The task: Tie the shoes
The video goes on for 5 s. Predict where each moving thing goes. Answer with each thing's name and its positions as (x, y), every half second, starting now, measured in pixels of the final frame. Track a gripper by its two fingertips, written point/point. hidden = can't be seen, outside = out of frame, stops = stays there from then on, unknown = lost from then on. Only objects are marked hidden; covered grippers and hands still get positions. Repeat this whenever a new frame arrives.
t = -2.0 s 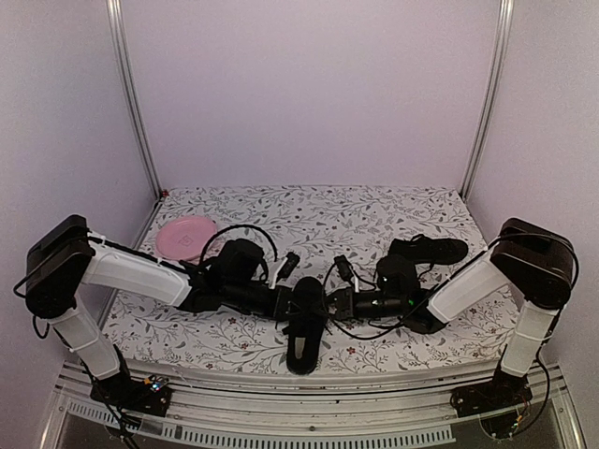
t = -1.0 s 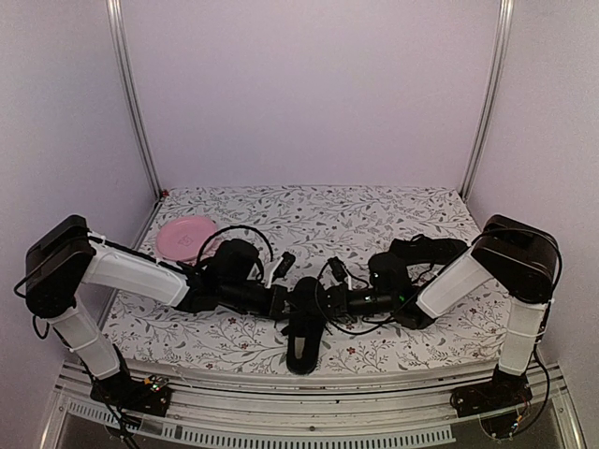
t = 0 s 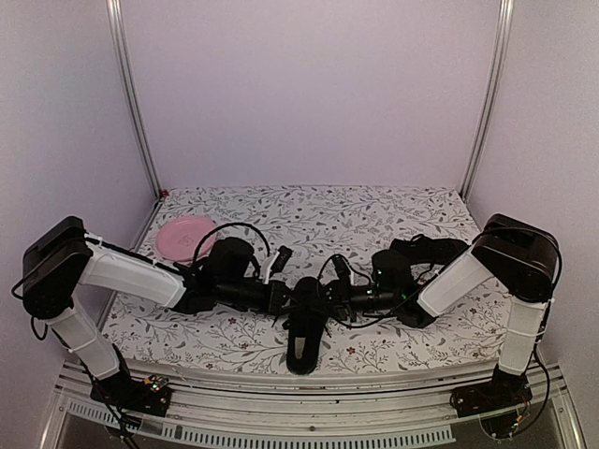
robot's left gripper: (305, 306)/(305, 306) (299, 311)/(300, 311) (285, 301)/(295, 301) (290, 304)/(304, 307) (299, 314)/(299, 314) (299, 318)/(299, 318) (303, 320)/(303, 320) (304, 320)/(304, 320) (304, 318)/(304, 318) (300, 318)/(304, 318) (274, 312)/(283, 318)
robot's right gripper: (305, 301)/(308, 306) (306, 298)/(308, 302) (316, 293)/(323, 296) (315, 305)/(327, 307) (317, 303)/(329, 306) (303, 310)/(309, 314) (300, 312)/(304, 315) (301, 312)/(304, 318) (301, 312)/(303, 317) (303, 312)/(304, 312) (307, 311)/(307, 311)

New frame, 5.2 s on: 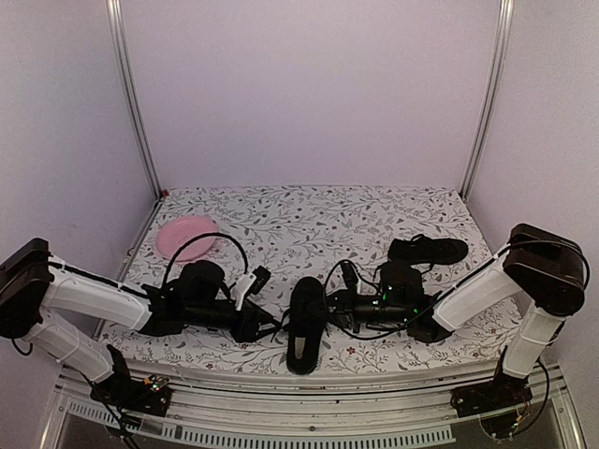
robot's left gripper: (273, 320)/(281, 328) (282, 325)/(289, 334) (287, 330)/(292, 337) (289, 331)/(289, 331) (283, 332)/(283, 332) (270, 335)/(270, 335) (260, 336)/(260, 336) (254, 333)/(260, 336) (256, 291)/(272, 296) (283, 297)/(297, 296) (294, 300)/(305, 299)
robot's right gripper: (308, 310)/(309, 310) (310, 312)/(310, 312) (310, 312)/(310, 312) (313, 308)/(313, 309) (328, 300)/(328, 300) (342, 305)/(342, 305) (346, 305)/(346, 305) (344, 299)/(350, 302) (327, 304)/(340, 307) (316, 320)/(323, 320) (316, 322)/(317, 322)

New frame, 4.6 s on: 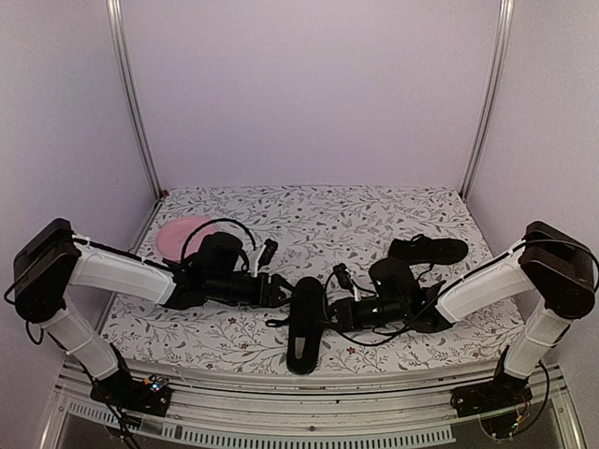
robot's left gripper: (286, 296)/(300, 295) (297, 300)/(304, 298) (301, 296)/(301, 296) (281, 307)/(287, 307) (274, 317)/(285, 317) (282, 319)/(292, 319) (285, 322)/(292, 321) (289, 318)/(294, 318) (289, 317)/(289, 317) (270, 315)/(270, 315) (262, 314)/(273, 312)
robot's right gripper: (315, 321)/(322, 322) (316, 322)/(316, 322) (326, 330)/(326, 330) (345, 342)/(346, 342) (347, 337)/(362, 337) (332, 322)/(348, 317) (323, 323)/(336, 312) (321, 325)/(326, 318) (328, 316)/(328, 315) (336, 314)/(336, 314) (334, 312)/(346, 305)

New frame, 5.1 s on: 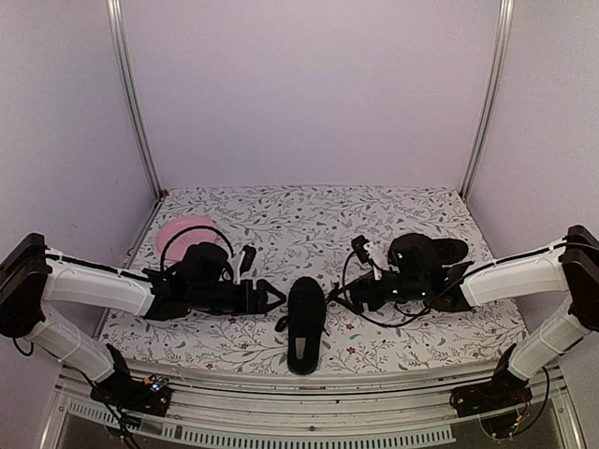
black lace-up shoe: (305, 326) (305, 325) (302, 307) (292, 243) stops
black lace-up shoe: (428, 252) (428, 252) (428, 252) (428, 252) (428, 252) (409, 228) (376, 194) (369, 178) (389, 188) (352, 247) (346, 280)
robot's left gripper: (264, 303)/(286, 301) (277, 331)/(305, 332) (288, 325)/(289, 325) (282, 245)/(283, 245) (267, 243)/(289, 240) (235, 240)/(259, 235) (215, 240)/(238, 235) (207, 249)/(231, 242) (207, 255)/(231, 248) (206, 261)/(228, 254) (208, 267)/(230, 259)
robot's right gripper: (333, 296)/(354, 284) (358, 279)/(382, 273) (384, 258)/(413, 261) (391, 230)/(421, 234) (384, 243)/(400, 240) (390, 219)/(391, 219) (367, 154)/(368, 154) (355, 151)/(356, 151) (386, 134)/(387, 134) (327, 269)/(328, 268) (318, 320)/(323, 310)

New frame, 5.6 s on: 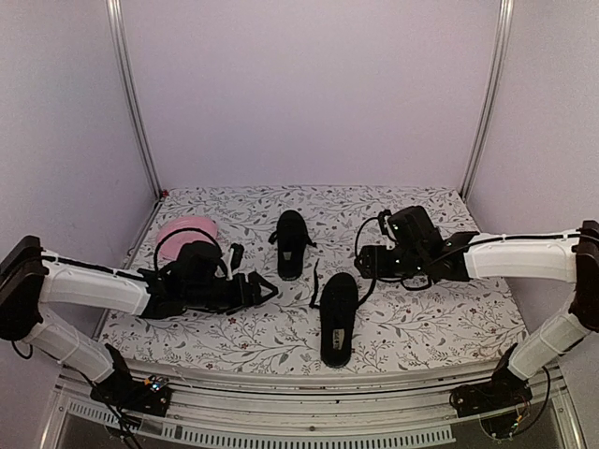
robot's left gripper: (257, 299)/(278, 292) (285, 313)/(305, 304) (291, 318)/(311, 309) (307, 322)/(326, 312) (328, 302)/(345, 294) (342, 294)/(352, 292) (356, 285)/(363, 287) (351, 282)/(356, 284) (346, 280)/(355, 284) (291, 262)/(316, 270) (243, 252)/(270, 251)
robot's right gripper: (355, 263)/(383, 263) (372, 267)/(387, 269) (377, 264)/(378, 264) (400, 259)/(400, 259) (417, 261)/(417, 261) (412, 243)/(412, 243) (384, 210)/(384, 210) (366, 204)/(366, 204) (364, 202)/(364, 202) (399, 265)/(414, 269) (335, 246)/(357, 243)

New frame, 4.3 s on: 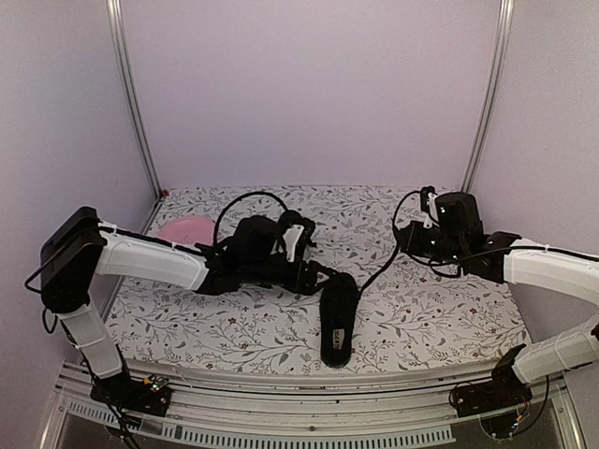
robot's left gripper: (314, 271)/(333, 278) (255, 248)/(283, 250) (239, 252)/(265, 250) (240, 257)/(266, 254) (257, 254)/(280, 255) (326, 256)/(346, 263) (338, 271)/(352, 275) (347, 278)/(347, 278) (339, 279)/(339, 279) (339, 285)/(339, 285) (339, 287)/(339, 287)
robot's right gripper: (398, 234)/(399, 234) (359, 250)/(383, 250) (318, 259)/(334, 254) (324, 272)/(335, 266) (331, 253)/(331, 253) (347, 212)/(347, 212) (345, 210)/(345, 210) (346, 208)/(346, 208) (368, 242)/(392, 247) (398, 284)/(418, 288) (404, 284)/(404, 284)

